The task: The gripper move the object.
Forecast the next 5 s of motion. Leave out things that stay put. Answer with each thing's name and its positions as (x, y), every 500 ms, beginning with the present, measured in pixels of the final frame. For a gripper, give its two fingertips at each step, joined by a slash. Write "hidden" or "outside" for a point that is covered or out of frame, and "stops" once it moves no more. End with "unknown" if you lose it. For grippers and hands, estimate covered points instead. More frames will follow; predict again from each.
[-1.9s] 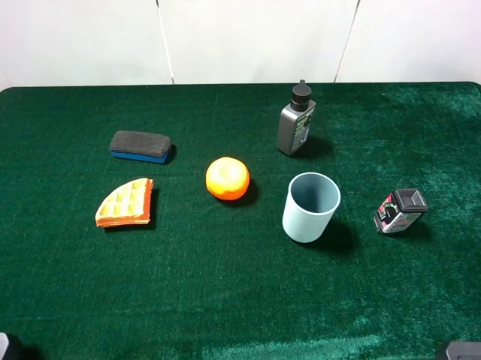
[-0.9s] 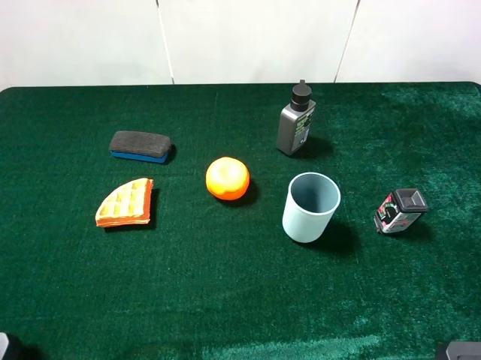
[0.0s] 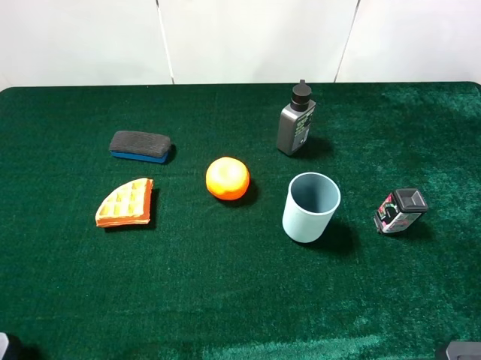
light blue cup: (310, 208) (310, 208) (310, 208) (310, 208) (310, 208) (311, 206) (312, 202) (313, 198) (314, 199) (318, 197) (324, 184)
black robot gripper: outside (398, 139)/(404, 148) (340, 175)/(346, 183) (319, 172)/(325, 178) (314, 187)/(319, 191) (311, 196)/(316, 200) (312, 199)/(317, 203) (313, 202)/(319, 206) (315, 204)/(321, 207) (320, 202)/(326, 205) (328, 187)/(334, 191)

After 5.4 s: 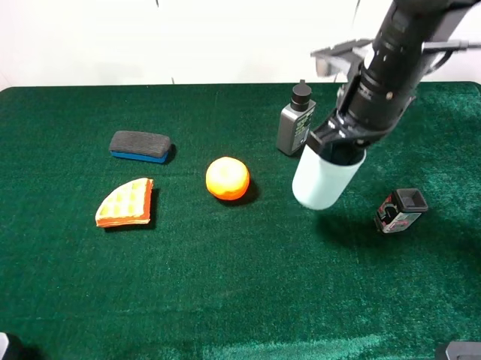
light blue cup: (328, 170) (353, 146) (379, 124) (409, 114) (407, 128) (399, 147) (395, 155) (395, 157) (394, 159) stops
black robot gripper: (333, 169)/(339, 174) (360, 144)/(366, 149) (389, 121)/(395, 125) (422, 110)/(428, 115) (418, 125)/(424, 129) (407, 144)/(413, 148) (403, 153)/(409, 157) (403, 155)/(408, 159) (395, 158)/(420, 157) (384, 161)/(439, 153) (390, 151)/(450, 143)

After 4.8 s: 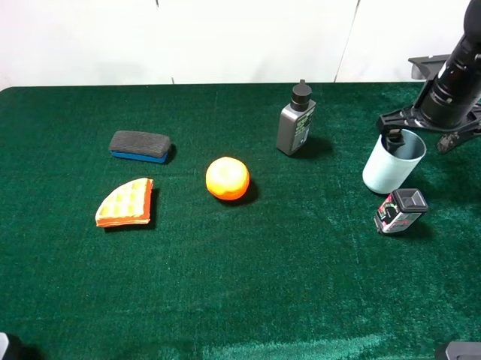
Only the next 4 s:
black robot gripper: (384, 160)/(440, 151) (400, 138)/(464, 131) (407, 128)/(476, 123) outside outside outside outside outside outside

